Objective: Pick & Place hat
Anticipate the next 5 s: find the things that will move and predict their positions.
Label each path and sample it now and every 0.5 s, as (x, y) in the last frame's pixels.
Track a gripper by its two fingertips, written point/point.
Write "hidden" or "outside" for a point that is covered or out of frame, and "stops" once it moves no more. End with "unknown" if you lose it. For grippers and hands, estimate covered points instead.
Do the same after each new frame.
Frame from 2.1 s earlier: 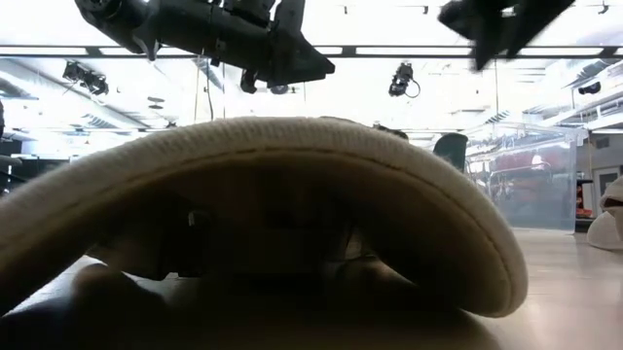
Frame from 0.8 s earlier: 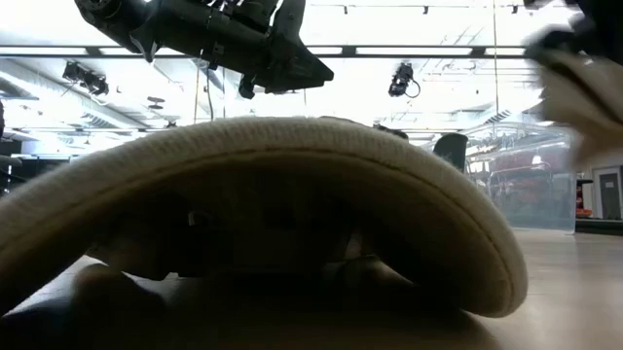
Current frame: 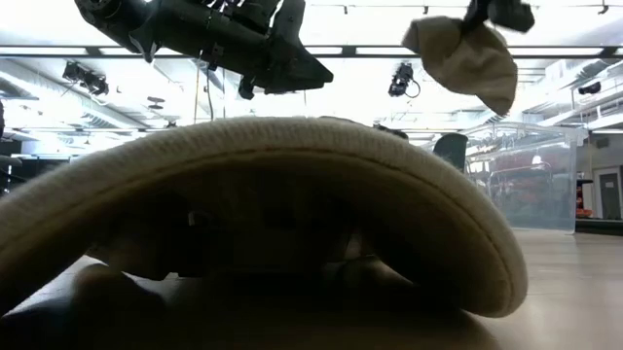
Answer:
beige baseball cap: (465, 62) (479, 93) (486, 118) (495, 137) (513, 134) (530, 156) (520, 170) (510, 187) (508, 191) stops
clear plastic bin: (498, 179) (501, 179) (505, 178) (509, 178) (512, 178) (519, 176) (508, 177) (500, 179) stops
robot's left gripper: (323, 84)/(331, 78) (323, 84)/(331, 78) (323, 86)/(331, 81) (322, 88)/(330, 83) (322, 88)/(330, 83) (322, 88)/(330, 83) (322, 88)/(330, 83) (325, 82)/(332, 76) (304, 61)/(300, 42) (287, 47)/(280, 23) (292, 49)/(287, 26)
robot's right gripper: (462, 31)/(462, 31) (462, 109)/(461, 109) (467, 126)/(466, 125) (466, 108)/(466, 108) (482, 113)/(482, 113) (494, 147)/(493, 147) (477, 140)/(467, 131) (448, 92)/(443, 88) (428, 35)/(408, 48) (380, 62)/(335, 89) (317, 143)/(275, 160)

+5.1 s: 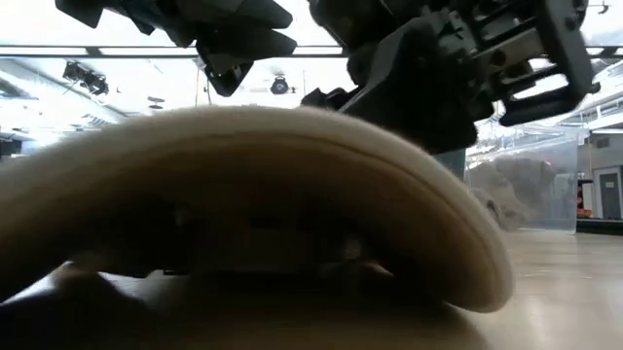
beige baseball cap: (248, 201) (304, 214) (396, 132) (481, 76) (496, 104) (489, 124) (491, 162) (492, 173) stops
robot's left gripper: (293, 48)/(288, 25) (292, 51)/(285, 30) (292, 52)/(285, 31) (292, 52)/(285, 31) (302, 68)/(300, 51) (304, 70)/(302, 54) (304, 73)/(302, 57) (303, 77)/(303, 64) (222, 100)/(223, 92) (168, 148)/(177, 150) (168, 178)/(178, 178)
robot's right gripper: (298, 174)/(263, 183) (345, 162)/(340, 163) (460, 28)/(460, 28) (496, 57)/(496, 57) (507, 86)/(507, 86) (499, 102)/(499, 102) (499, 146)/(495, 145) (504, 144)/(491, 139) (452, 80)/(441, 78) (386, 26)/(381, 37) (374, 94)/(368, 100)

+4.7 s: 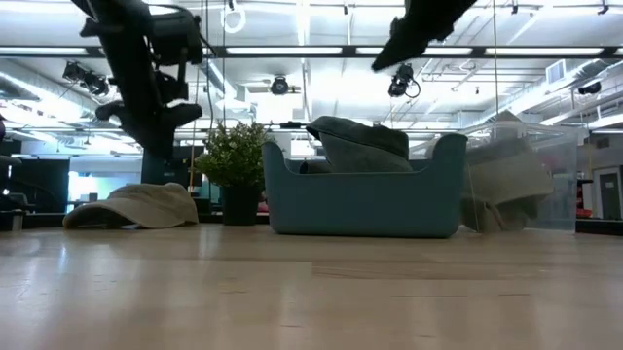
beige baseball cap: (135, 207) (140, 204) (145, 201) (150, 198) (127, 122) (123, 111) (123, 95) (132, 85) (140, 84) (156, 80) (179, 73)
robot's left gripper: (160, 157)/(170, 159) (155, 194)/(165, 194) (159, 211)/(159, 211) (178, 177)/(178, 177) (149, 80)/(149, 80) (108, 83)/(107, 83) (102, 6)/(102, 6) (122, 6)/(122, 6) outside outside (212, 11)/outside
robot's right gripper: (379, 60)/(374, 68) (374, 98)/(368, 103) (373, 97)/(367, 102) (369, 92)/(362, 97) (303, 14)/(296, 33) (242, 6)/(235, 24) (235, 56)/(231, 84) (216, 80)/(217, 119) (210, 94)/(209, 109) (217, 112)/(217, 113) (233, 78)/(233, 78)

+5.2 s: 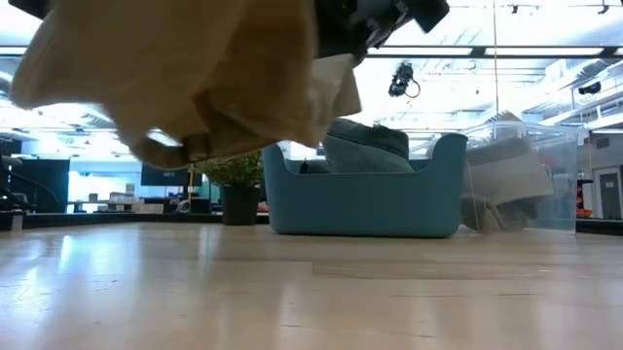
beige baseball cap: (492, 170) (492, 170) (492, 170) (493, 175) (497, 183) stops
beige baseball cap: (189, 70) (362, 25) (467, 68) (492, 119) (493, 144) (494, 145) (494, 139) stops
robot's left gripper: outside outside outside outside outside outside outside outside (185, 26)/(184, 16) (172, 42)/(172, 33) (161, 42)/(160, 34)
robot's right gripper: (255, 73)/(255, 74) (378, 6)/(378, 6) (481, 53)/(481, 53) (494, 106)/(494, 106) (498, 162)/(498, 162) (493, 161)/(493, 156) (480, 98)/(483, 95) outside/(459, 10) (462, 17)/(462, 30) (487, 50)/(486, 63) (497, 73)/(495, 86)

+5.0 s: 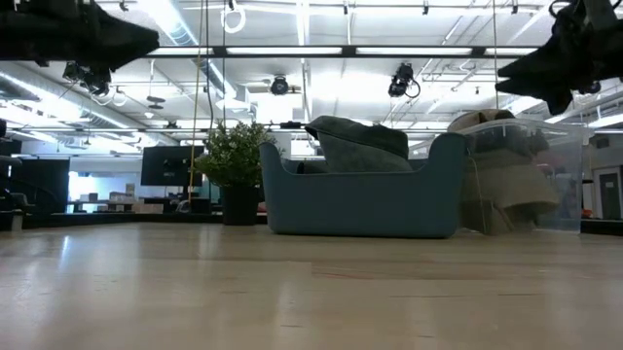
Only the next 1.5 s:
robot's left gripper: (161, 42)/(160, 34) (162, 66)/(159, 57) (166, 86)/(164, 79) (167, 94)/(163, 88)
robot's right gripper: (497, 73)/(495, 86) (490, 94)/(487, 106) (491, 87)/(486, 99) (495, 84)/(487, 95)

